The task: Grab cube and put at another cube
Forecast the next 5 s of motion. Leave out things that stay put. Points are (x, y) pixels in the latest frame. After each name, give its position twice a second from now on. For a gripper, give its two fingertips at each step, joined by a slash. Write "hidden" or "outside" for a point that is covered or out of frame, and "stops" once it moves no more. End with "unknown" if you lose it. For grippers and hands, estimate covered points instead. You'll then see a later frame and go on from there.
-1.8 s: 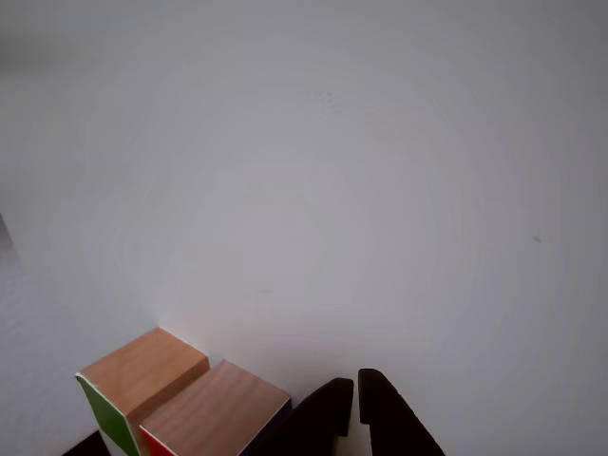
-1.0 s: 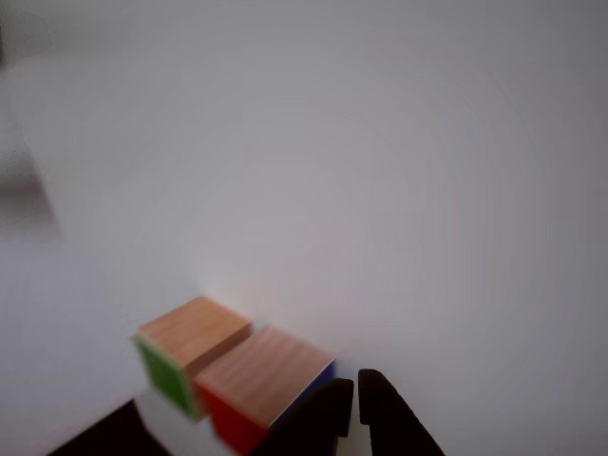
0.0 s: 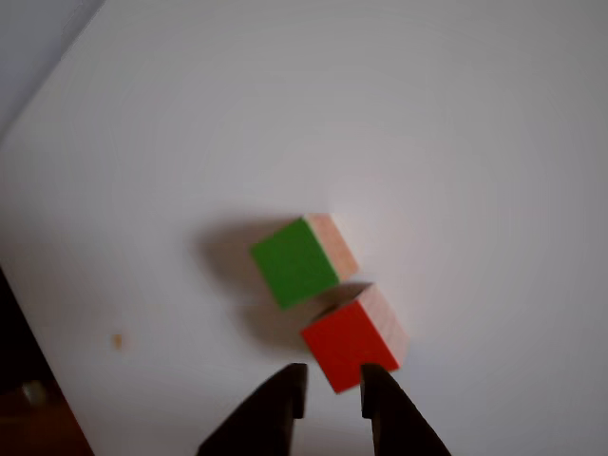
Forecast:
green-topped wooden cube: (304, 260) (260, 204) (232, 189) (248, 219) (255, 264) (228, 296) (211, 328) (233, 364) (266, 384) stops
black robot gripper: (302, 365)/(366, 365) (198, 364)/(367, 366) (103, 381)/(367, 366) (77, 387)/(367, 366) (75, 387)/(367, 366) (82, 386)/(367, 366) (85, 385)/(367, 366) (119, 378)/(367, 366) (171, 368)/(367, 366) stops

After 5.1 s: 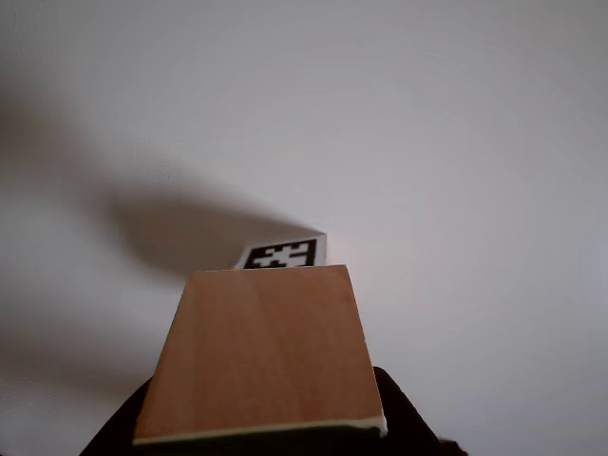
green-topped wooden cube: (266, 385) (266, 385) (266, 385) (266, 385) (262, 380) (257, 375) (289, 335) (359, 294) (449, 410) (439, 454) (351, 454)
black robot gripper: (171, 368)/(367, 367) (171, 368)/(367, 367) (171, 368)/(367, 367) (171, 368)/(367, 367) (149, 371)/(367, 366) (128, 375)/(368, 366) (123, 374)/(367, 365) (176, 369)/(366, 365) (297, 377)/(364, 369) (345, 380)/(364, 370) (345, 381)/(364, 371)

